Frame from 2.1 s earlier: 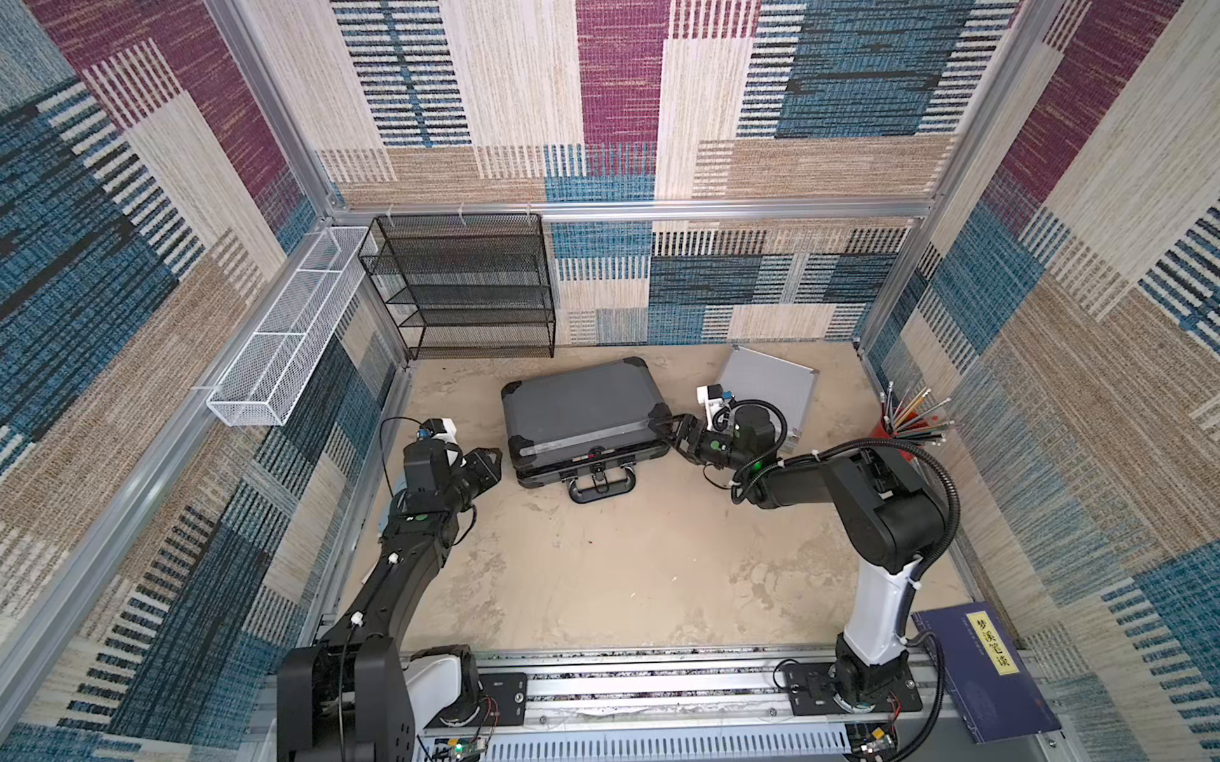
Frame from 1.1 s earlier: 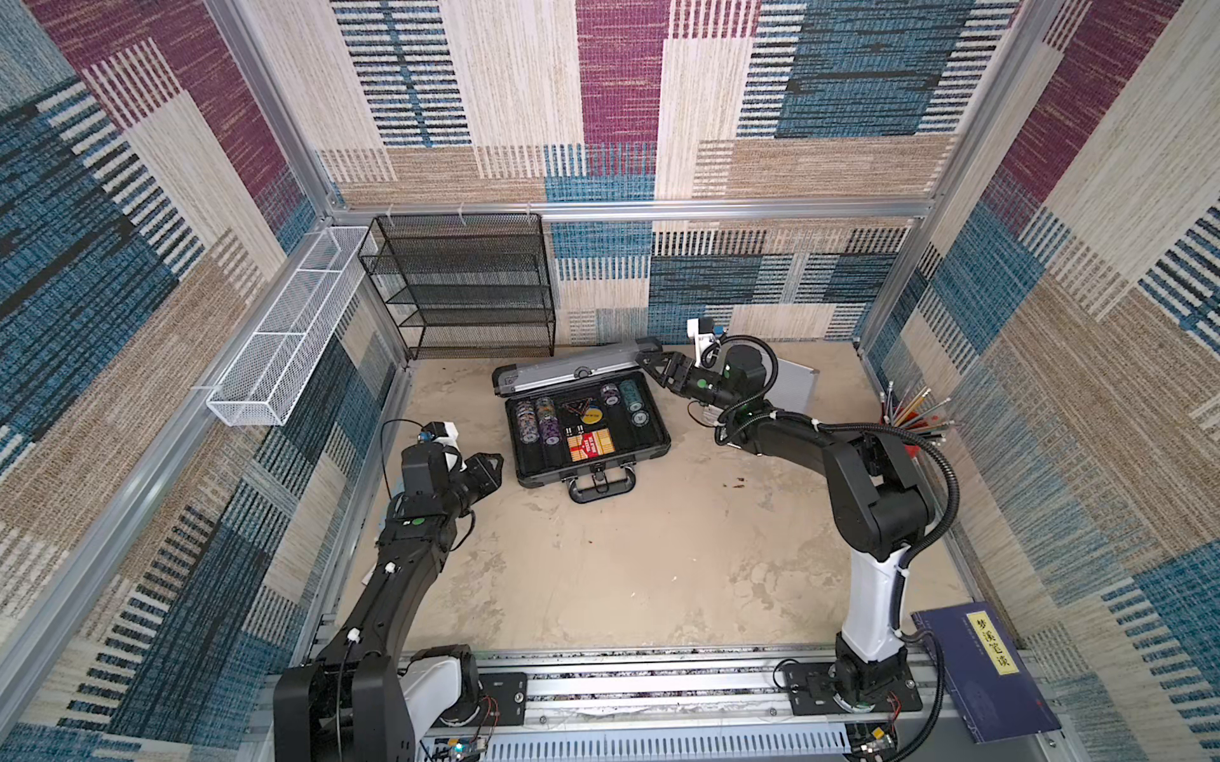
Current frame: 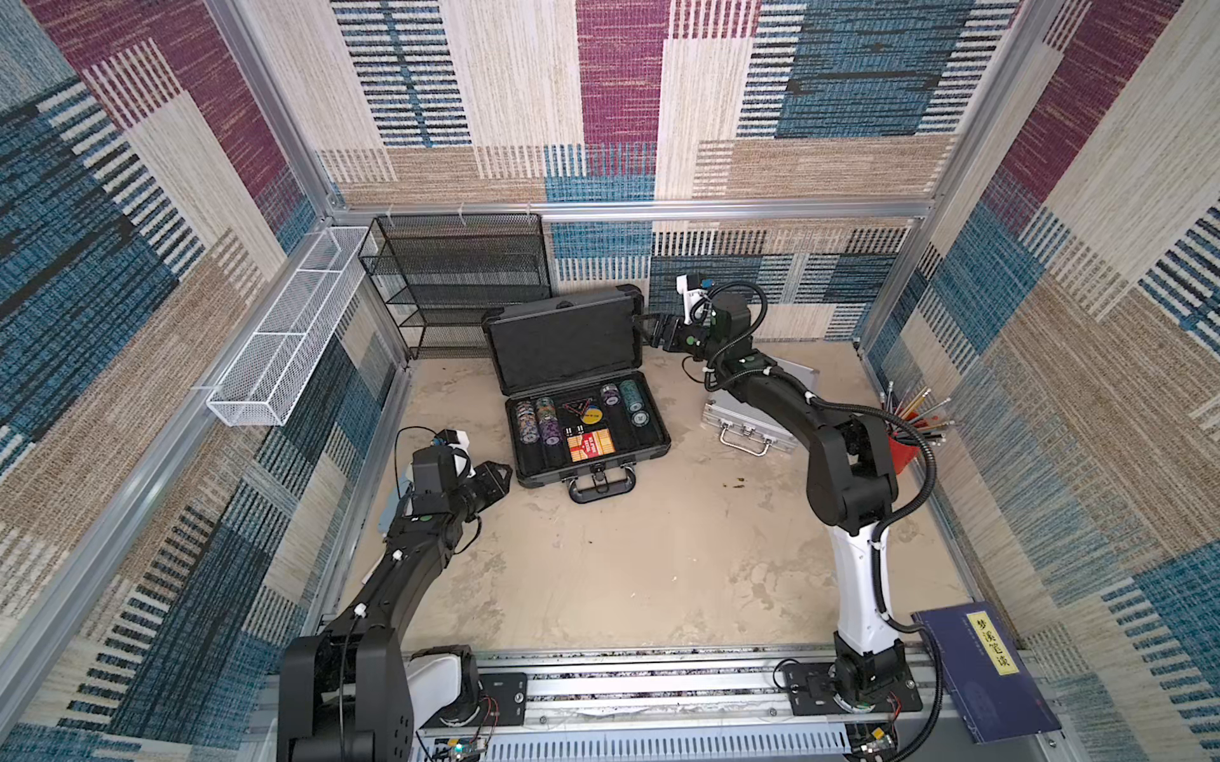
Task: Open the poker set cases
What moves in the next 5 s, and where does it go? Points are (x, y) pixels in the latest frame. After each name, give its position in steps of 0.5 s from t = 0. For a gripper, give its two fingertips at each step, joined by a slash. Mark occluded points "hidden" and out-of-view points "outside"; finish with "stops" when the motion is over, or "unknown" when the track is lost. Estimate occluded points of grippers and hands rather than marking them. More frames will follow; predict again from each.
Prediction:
black poker case: (576, 389) (576, 389) (576, 389) (576, 389) (576, 389) (576, 389) (576, 389) (564, 391) (554, 394) stops
robot's left gripper: (500, 475)/(510, 469) (510, 467)/(520, 461) (520, 469)/(529, 465) (517, 469)/(525, 465) (501, 472)/(516, 466) (502, 476)/(515, 471) (510, 473)/(513, 472) (501, 472)/(503, 471) (481, 465)/(492, 463) (486, 466)/(498, 463) (469, 458)/(484, 454)
robot's right gripper: (634, 319)/(654, 321) (665, 381)/(684, 378) (660, 407)/(681, 404) (654, 418)/(670, 415) (655, 423)/(668, 421) (655, 424)/(664, 422) (653, 426)/(657, 425) (643, 429)/(647, 430) (633, 433)/(638, 434) (625, 435)/(629, 436) (623, 435)/(627, 436)

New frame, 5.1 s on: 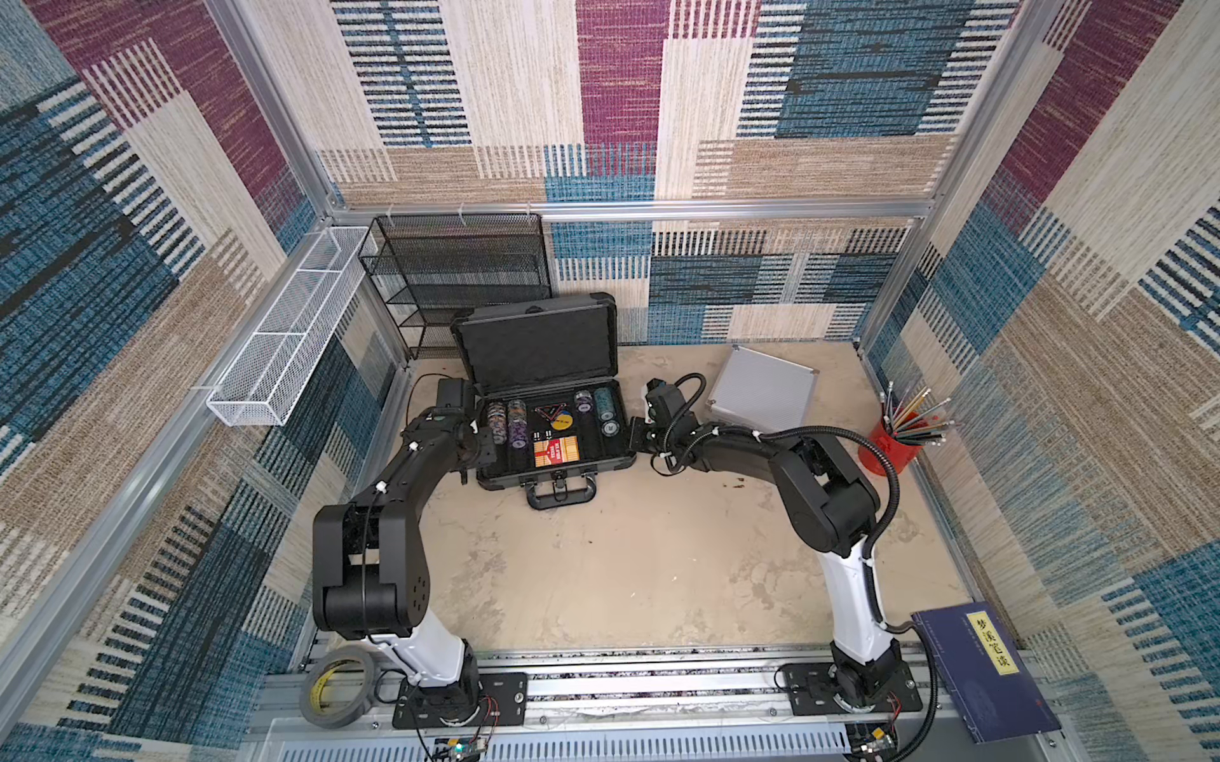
black poker case: (545, 396) (545, 396) (536, 396) (517, 397) (501, 400) (492, 402) stops
robot's left gripper: (466, 458)/(482, 454) (475, 467)/(482, 466) (467, 459)/(470, 459) (445, 455)/(449, 454) (433, 459)/(437, 458) (422, 462)/(425, 461) (422, 460)/(425, 459) (420, 451)/(426, 450) (432, 427)/(442, 425) (426, 403)/(437, 400) (423, 404)/(435, 400)
robot's right gripper: (623, 435)/(627, 436) (623, 435)/(627, 436) (611, 436)/(615, 438) (589, 436)/(593, 438) (578, 441)/(583, 443) (567, 445)/(572, 447) (566, 445)/(571, 448) (564, 448)/(573, 453) (554, 449)/(566, 458) (556, 444)/(568, 448) (565, 442)/(568, 443)

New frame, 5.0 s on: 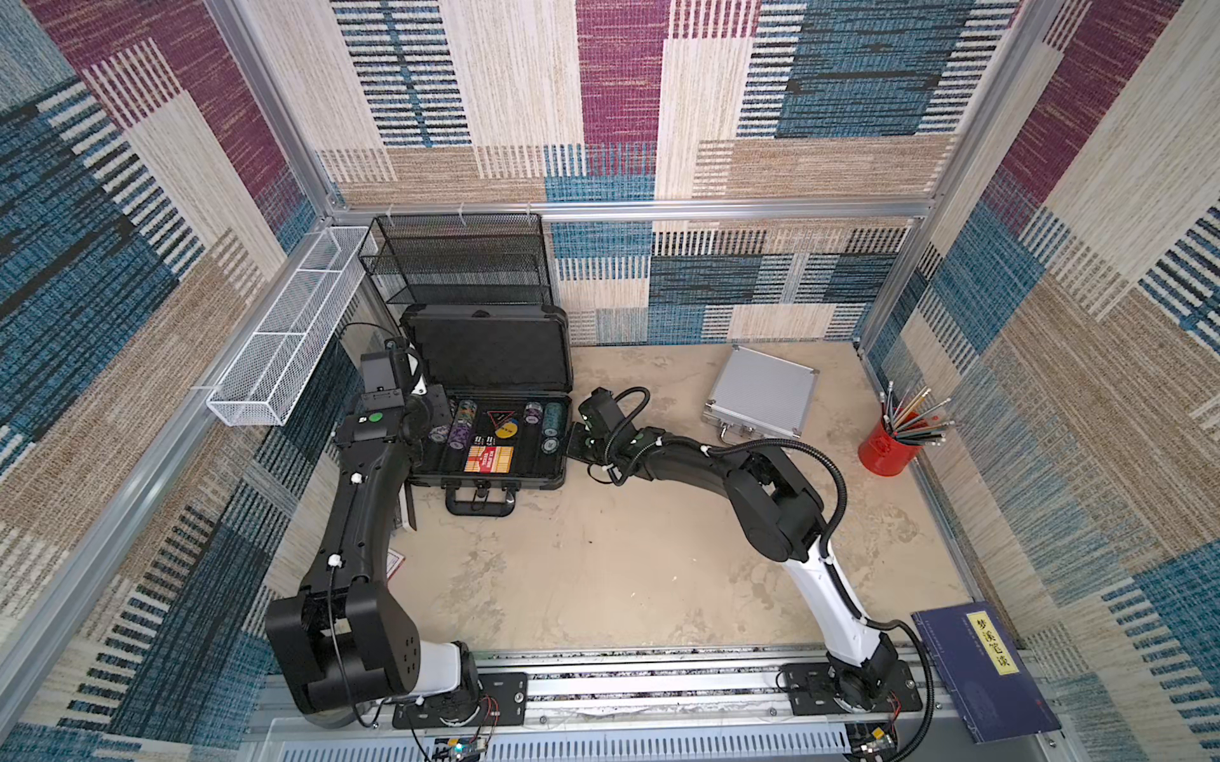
small silver poker case: (761, 398) (761, 398) (761, 398) (761, 398) (761, 398) (761, 398) (758, 397) (743, 394) (717, 388) (702, 401) (686, 415)
robot's left gripper: (423, 404)/(435, 400) (432, 406)/(444, 404) (473, 389)/(484, 387) (520, 381)/(536, 381) (622, 379)/(641, 385) (684, 375)/(704, 380) (691, 385)/(712, 389) (689, 393)/(711, 396) (670, 400)/(689, 401) (650, 426)/(668, 428) (643, 434)/(660, 435)
robot's right gripper: (565, 442)/(568, 443) (566, 438)/(569, 439) (574, 421)/(584, 425) (641, 376)/(666, 382) (757, 373)/(797, 389) (790, 392)/(826, 414) (775, 402)/(804, 417) (760, 399)/(785, 407) (731, 389)/(756, 392) (711, 413)/(736, 413) (712, 440)/(735, 443)

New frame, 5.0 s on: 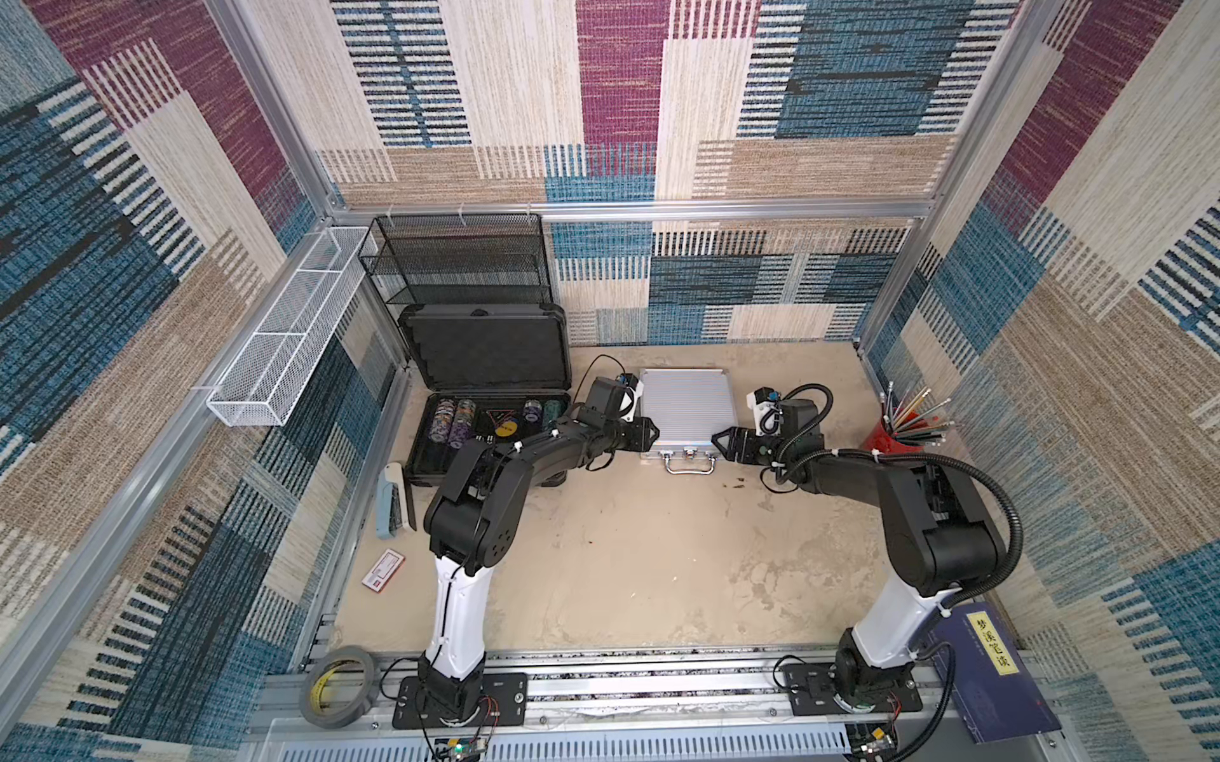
robot's left gripper: (643, 434)/(660, 435) (626, 426)/(648, 427) (612, 414)/(634, 418) (614, 449)/(636, 458) (616, 452)/(637, 460) (616, 455)/(637, 464) (640, 452)/(658, 465) (660, 450)/(676, 464) (666, 449)/(681, 463) stops
robot's right gripper: (712, 440)/(735, 443) (719, 436)/(749, 443) (722, 456)/(751, 459) (704, 478)/(728, 481) (692, 474)/(715, 476) (690, 469)/(708, 472) (692, 464)/(705, 468) (695, 471)/(714, 478) (697, 460)/(711, 479) (703, 455)/(710, 475) (705, 452)/(711, 475)

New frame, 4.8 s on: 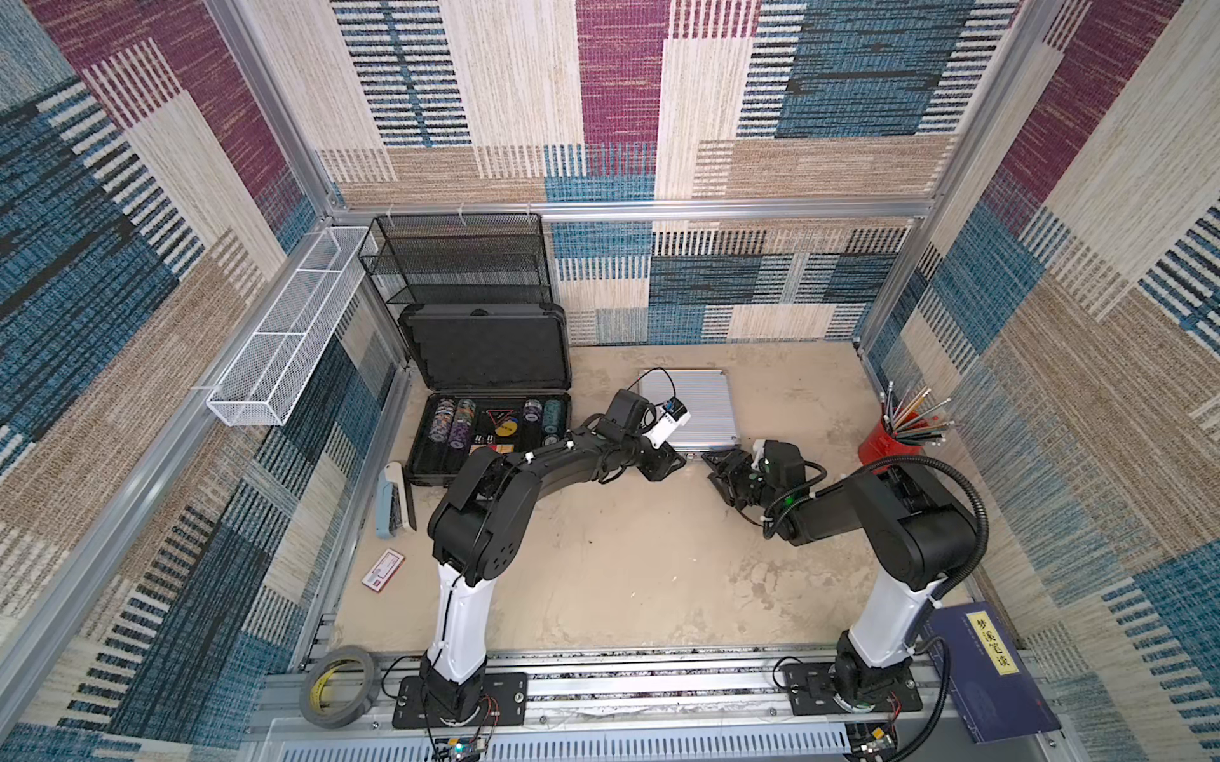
robot's left gripper: (670, 450)/(684, 464) (669, 462)/(683, 474) (668, 459)/(683, 473) (676, 452)/(691, 471) (682, 457)/(690, 475) (688, 465)/(689, 470) (684, 463)/(686, 471) (681, 464)/(682, 469) (685, 445)/(687, 450) (700, 436)/(703, 440) (708, 434)/(711, 438)

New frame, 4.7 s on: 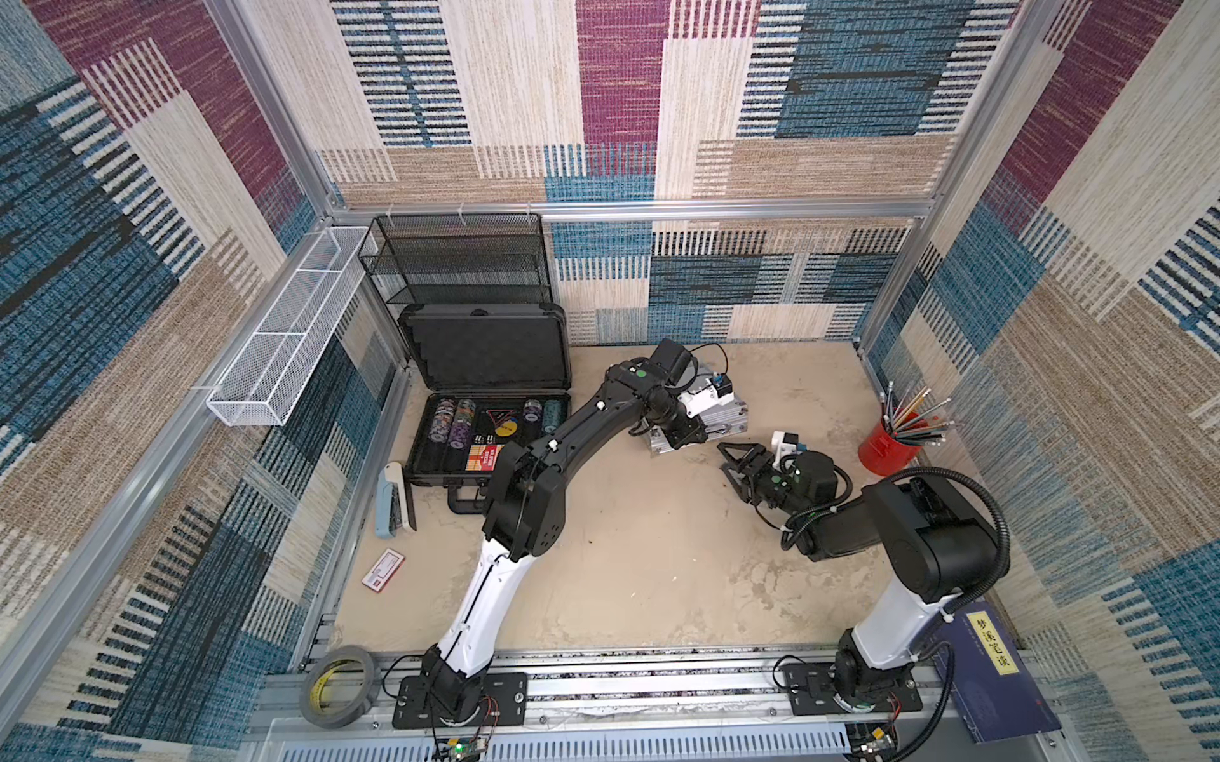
robot's left gripper: (703, 435)/(706, 439) (709, 435)/(712, 438) (713, 437)/(716, 441) (713, 439)/(716, 442) (712, 440)/(715, 443) (714, 440)/(717, 444) (715, 441)/(718, 445) (714, 444)/(717, 447) (711, 450)/(713, 453) (696, 473)/(698, 477) (696, 478)/(700, 483)
robot's right gripper: (719, 446)/(722, 466) (716, 438)/(716, 455) (715, 434)/(714, 446) (713, 438)/(713, 449) (713, 439)/(712, 452) (714, 439)/(712, 449) (714, 443)/(714, 448) (714, 444)/(714, 449) (715, 443)/(716, 447) (738, 455)/(739, 459) (743, 457)/(745, 463)

